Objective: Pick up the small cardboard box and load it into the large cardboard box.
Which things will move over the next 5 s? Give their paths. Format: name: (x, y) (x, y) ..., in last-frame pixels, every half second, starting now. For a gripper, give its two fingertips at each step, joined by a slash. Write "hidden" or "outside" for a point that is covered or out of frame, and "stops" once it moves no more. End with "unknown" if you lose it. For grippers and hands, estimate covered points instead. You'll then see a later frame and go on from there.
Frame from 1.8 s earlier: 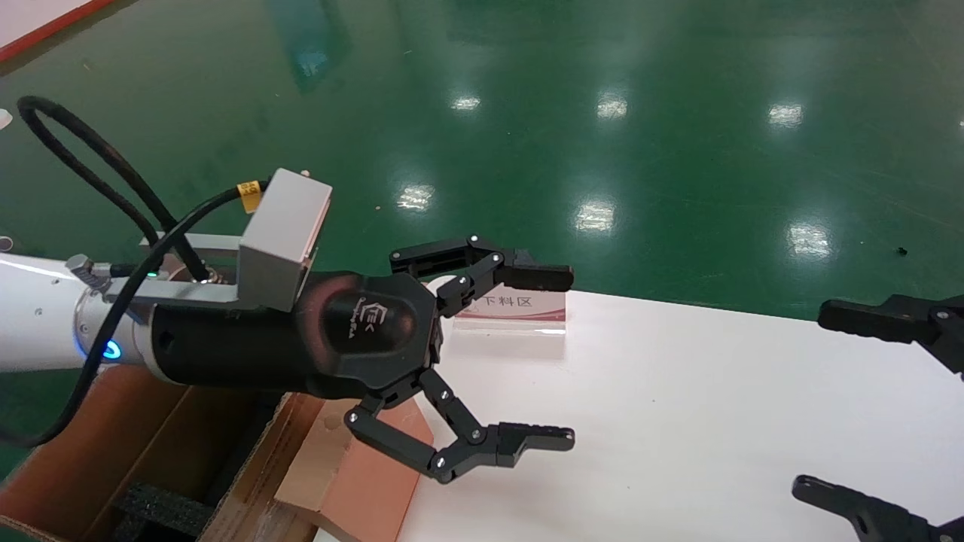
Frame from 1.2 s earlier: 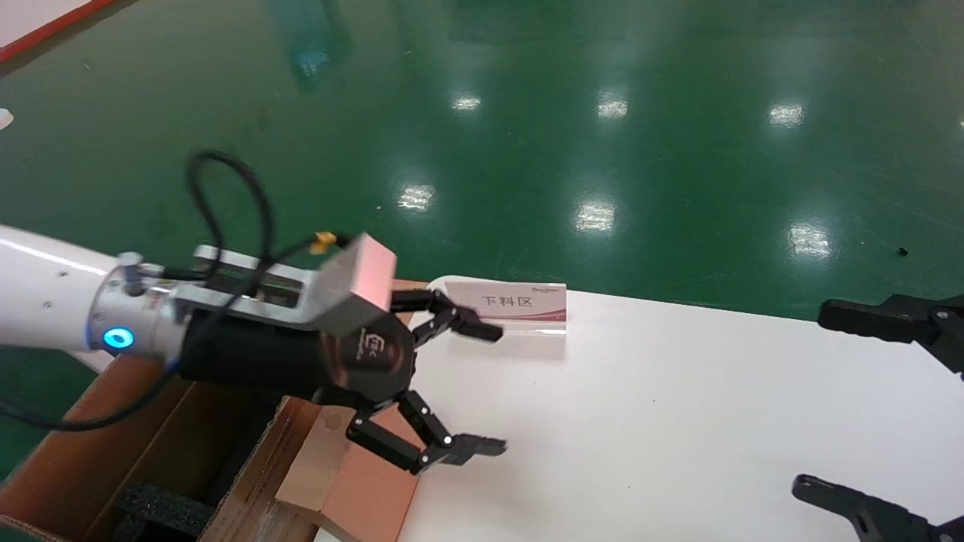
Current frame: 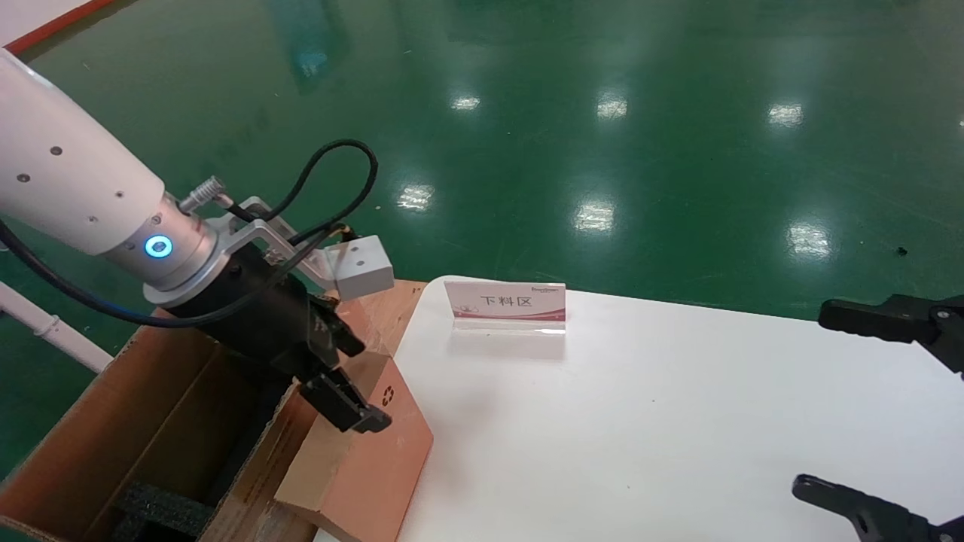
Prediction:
robot's left gripper: (397, 408)/(383, 345) (360, 437)/(343, 374) (352, 465)/(334, 401) (352, 475)/(334, 410) (354, 473)/(335, 408) (351, 471)/(332, 407) (360, 472)/(341, 409) (360, 469)/(340, 408) (364, 469)/(344, 410) (368, 478)/(348, 419) (368, 475)/(349, 420)

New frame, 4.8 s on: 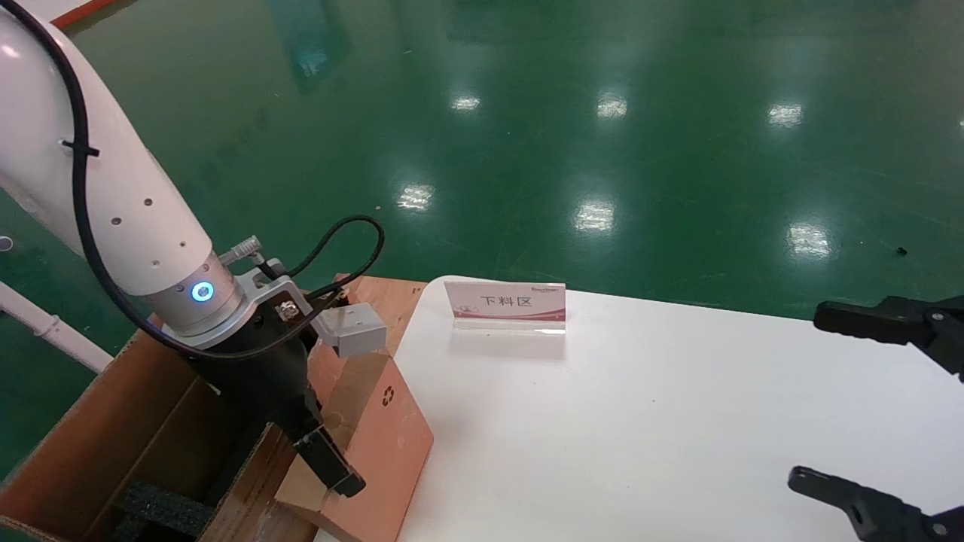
small cardboard box: (359, 452) (359, 461) (361, 385) (361, 248) (179, 268) (146, 378) (139, 390) (133, 400) (137, 404) (141, 408) (157, 417)
robot's left gripper: (368, 477)/(348, 419) (368, 472)/(352, 425) (372, 437)/(363, 415) (344, 269)/(337, 258) (207, 253)/(199, 242) (161, 344)/(153, 335) (159, 374)/(151, 367) (142, 371)/(134, 365) (146, 365)/(138, 359) (147, 381)/(138, 375) (151, 394)/(143, 388)
robot's right gripper: outside/(956, 365) (931, 524)/(934, 377) (905, 471)/(908, 406) (900, 443)/(901, 428) (900, 440)/(900, 431) (900, 440)/(900, 431) (900, 443)/(901, 428) (904, 469)/(907, 407) (930, 522)/(933, 378) outside/(956, 365) outside/(960, 363)

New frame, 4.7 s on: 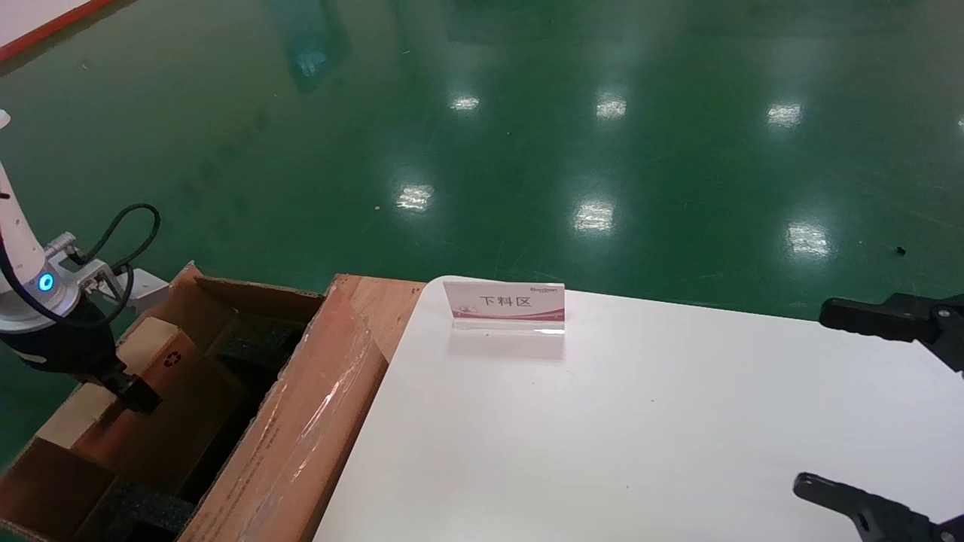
small cardboard box: (143, 410) (166, 422) (190, 434) (227, 450) stops
robot's left gripper: (148, 388)/(140, 382) (152, 394)/(143, 388) (156, 395)/(136, 382) (221, 345)/(192, 316) (309, 284)/(279, 241) (408, 325)/(387, 274) (515, 385)/(499, 317) (588, 423)/(577, 328) (580, 418)/(574, 289) (562, 411)/(556, 275) (560, 411)/(555, 274)

